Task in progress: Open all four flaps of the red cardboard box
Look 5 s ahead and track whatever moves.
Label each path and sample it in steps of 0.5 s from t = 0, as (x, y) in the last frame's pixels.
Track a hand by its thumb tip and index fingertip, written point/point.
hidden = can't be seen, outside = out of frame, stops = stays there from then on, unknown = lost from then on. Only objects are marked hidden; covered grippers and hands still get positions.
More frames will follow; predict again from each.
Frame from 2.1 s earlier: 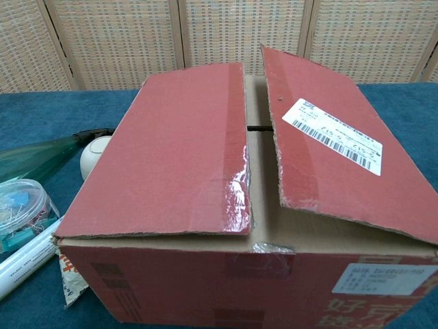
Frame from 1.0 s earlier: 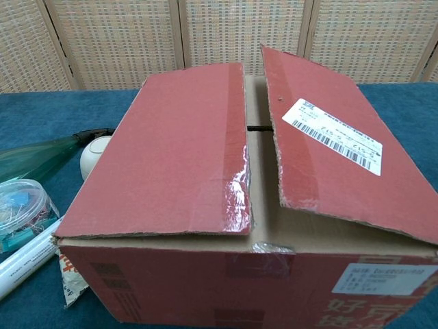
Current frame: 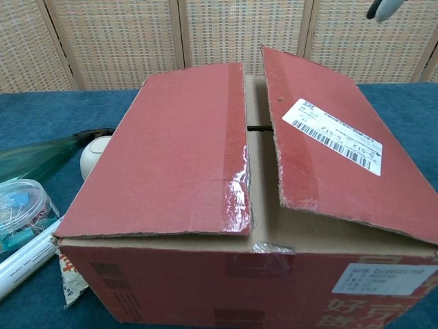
right robot hand: (437, 0)/(380, 20) (375, 0)/(294, 51) (306, 24)/(243, 77) (283, 56)/(231, 106) (294, 59)/(250, 112) (310, 49)/(274, 106) (335, 28)/(299, 83) (368, 0)/(328, 43) outside outside outside

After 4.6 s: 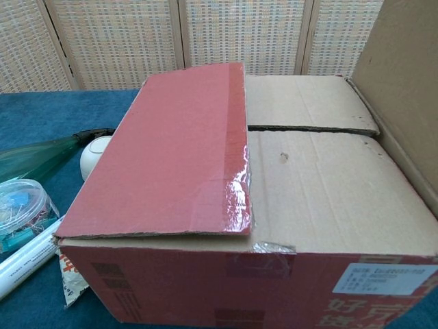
left robot hand: outside outside outside outside outside (64, 2)/(183, 15) (169, 18)/(241, 80) (220, 54)/(273, 111) (239, 76)/(270, 132) (231, 69)/(242, 126) (207, 32)/(220, 84)

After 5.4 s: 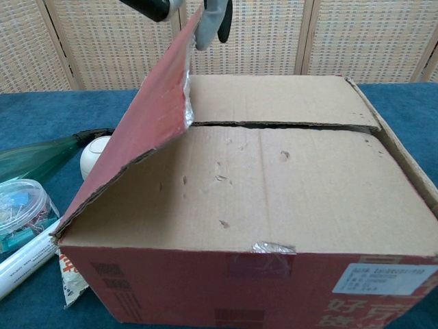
left robot hand: (186, 0)/(201, 48) (140, 0)/(156, 29) (65, 0)/(83, 14) (0, 9)/(14, 18) (0, 55)/(12, 42) (14, 97)/(69, 32) (87, 95)/(114, 32) (144, 110)/(166, 53) (169, 121)/(184, 65) (180, 124)/(191, 68) (185, 125)/(195, 66)

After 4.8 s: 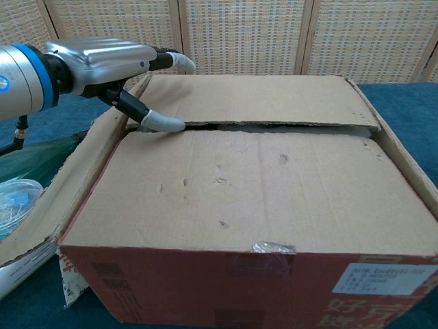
left robot hand: (183, 126)/(194, 69) (187, 123)/(198, 62) (188, 99)/(198, 34) (176, 40)/(188, 5) (175, 5)/(188, 0) (180, 4)/(190, 0) (176, 3)/(185, 0) (171, 0)/(173, 0) (154, 6)/(160, 30) (151, 37)/(160, 76) (158, 72)/(166, 113)

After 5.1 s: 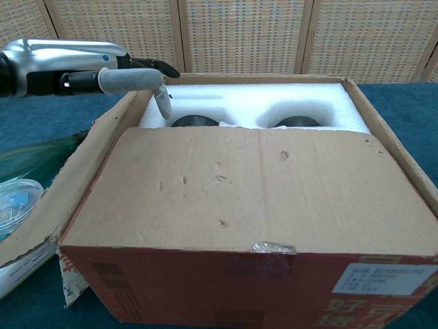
left robot hand: (161, 79)/(168, 117) (182, 98)/(181, 126) (188, 115)/(184, 138) (172, 59)/(179, 109) (136, 15)/(176, 84) (81, 0)/(165, 53) (42, 16)/(121, 137) (0, 103)/(0, 199) (0, 69)/(36, 128) (0, 86)/(27, 100) outside

